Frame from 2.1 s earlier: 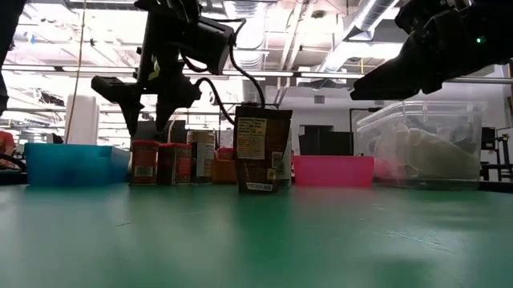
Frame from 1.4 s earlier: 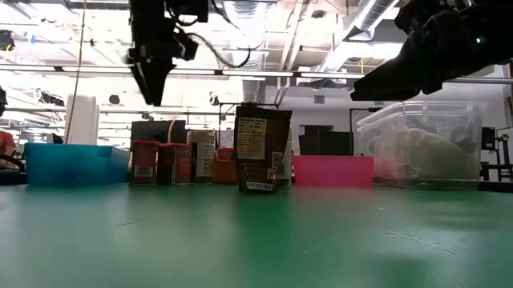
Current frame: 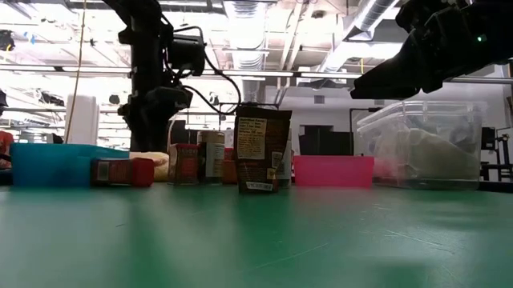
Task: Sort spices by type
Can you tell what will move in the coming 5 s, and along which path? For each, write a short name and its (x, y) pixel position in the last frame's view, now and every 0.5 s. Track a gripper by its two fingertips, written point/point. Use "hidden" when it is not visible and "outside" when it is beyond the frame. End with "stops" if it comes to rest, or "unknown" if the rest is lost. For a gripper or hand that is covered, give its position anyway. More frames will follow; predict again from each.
red smoked paprika tin: (123, 172) (123, 172) (123, 172) (119, 172) (118, 154) (164, 106) (197, 83) (202, 97) (204, 111) (208, 123) (212, 136)
robot's left gripper: (145, 151)/(157, 150) (145, 148)/(143, 149) (144, 151)/(126, 157) (130, 174)/(106, 180) (121, 167)/(106, 167) (174, 113)/(166, 103) (213, 93)/(200, 75) (220, 110)/(211, 90) (209, 146)/(194, 135) (221, 146)/(208, 136) (232, 132)/(220, 122)
robot's right gripper: (354, 85)/(350, 96) (352, 85)/(350, 96) (352, 85)/(350, 96) (352, 85)/(350, 96) (355, 84)/(351, 95) (339, 65)/(334, 77) (261, 77)/(266, 81) (261, 88)/(260, 96) (235, 111)/(239, 118) (252, 136)/(252, 139) (253, 111)/(252, 122)

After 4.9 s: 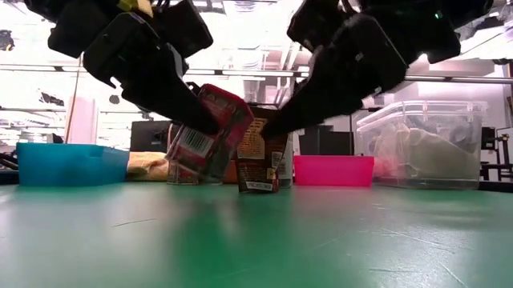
red smoked paprika tin: (210, 133) (220, 147) (220, 154) (218, 159) (215, 159) (209, 159) (201, 159) (194, 158) (189, 158) (185, 159) (182, 159)
robot's left gripper: (229, 136)/(216, 126) (234, 134)/(221, 126) (237, 130)/(224, 120) (239, 90)/(239, 68) (202, 106)/(218, 74) (186, 109)/(204, 76) (178, 122)/(204, 90) (177, 138)/(204, 116) (179, 138)/(204, 118) (166, 139)/(178, 128) (192, 110)/(208, 98)
robot's right gripper: (264, 127)/(261, 135) (244, 102)/(246, 116) (252, 117)/(252, 127) (285, 139)/(287, 139) (261, 189)/(260, 183) (215, 187)/(220, 180) (291, 182)/(290, 168) stops

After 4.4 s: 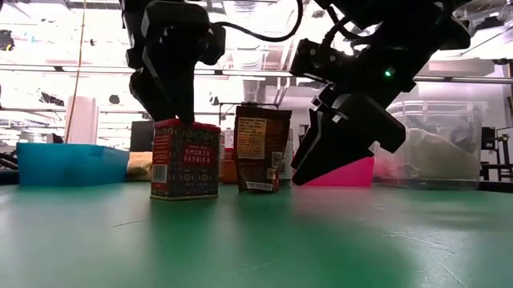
red smoked paprika tin: (185, 158) (182, 159) (182, 159) (177, 159) (190, 134) (206, 102) (225, 79) (252, 92) hidden hidden hidden
robot's left gripper: (165, 141)/(178, 130) (192, 107)/(207, 94) (189, 127)/(205, 124) (174, 134)/(185, 136) (183, 141)/(188, 144) (194, 119)/(199, 118) (226, 59)/(235, 55) (248, 69)/(259, 65) (260, 107)/(272, 104) (261, 132)/(274, 131) (256, 138)/(271, 137)
robot's right gripper: (294, 181)/(294, 167) (293, 181)/(293, 167) (291, 179)/(291, 165) (291, 179)/(291, 165) (305, 189)/(302, 172) (329, 147)/(328, 130) (332, 139)/(336, 129) (329, 137)/(334, 129) stops

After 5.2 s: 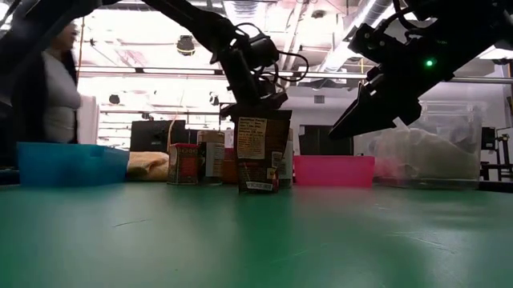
brown pouch: (262, 150) (262, 150) (262, 150) (262, 150) (262, 150) (241, 135) (136, 65) (38, 16) hidden hidden hidden
robot's left gripper: (257, 138)/(274, 136) (278, 101)/(286, 101) (283, 97)/(280, 93) (275, 89)/(273, 90) (258, 114)/(256, 119) (251, 120)/(251, 120) (155, 30)/(155, 30) outside outside outside outside
robot's right gripper: (328, 137)/(334, 128) (333, 141)/(337, 131) (358, 101)/(361, 97) (359, 105)/(364, 100) (359, 106)/(364, 100) (358, 104)/(364, 99) (352, 105)/(360, 97) (330, 88)/(339, 82) (315, 83)/(322, 81) (322, 68)/(325, 71) (321, 68)/(324, 72)

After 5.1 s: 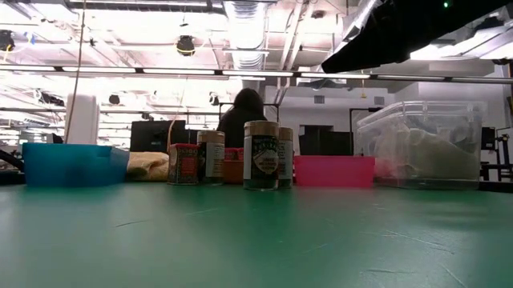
robot's left gripper: outside outside outside outside outside outside (15, 69)/(11, 63) (138, 84)/(144, 88) (167, 98)/(165, 105) (181, 106)/(179, 112) (244, 71)/(247, 74)
robot's right gripper: (321, 68)/(324, 71) (322, 69)/(325, 72) (321, 69)/(325, 72) (322, 70)/(325, 73) (322, 70)/(325, 73) (322, 69)/(325, 73) (323, 72)/(326, 75) (327, 78)/(330, 81) (328, 95)/(328, 94) (324, 107)/(323, 103) (293, 92)/(300, 93)

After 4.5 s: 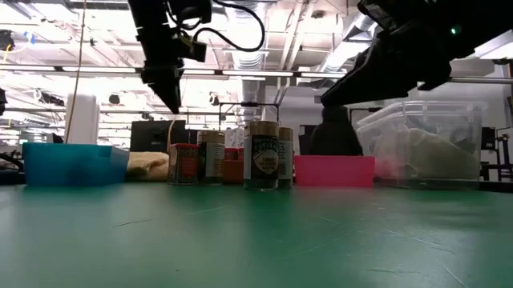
glass spice jar with dark label: (261, 155) (261, 155) (261, 155) (261, 155) (269, 155) (294, 154) (321, 154) (339, 147) (331, 128) (314, 104) (312, 120)
robot's left gripper: (180, 106)/(177, 113) (241, 72)/(245, 75) (232, 65)/(237, 67) (205, 39)/(210, 35) (192, 57)/(196, 53) (181, 48)/(185, 42) (184, 50)/(187, 45) (184, 50)/(186, 41) (182, 48)/(183, 38) (181, 51)/(183, 42) (185, 45)/(185, 34)
robot's right gripper: (322, 104)/(322, 102) (296, 93)/(303, 94) (271, 86)/(278, 91) (221, 99)/(232, 99) (234, 137)/(244, 135) (271, 158)/(275, 154) (306, 164)/(304, 161) (320, 165)/(314, 162) (317, 116)/(310, 116) (297, 107)/(301, 106) (291, 137)/(298, 136)

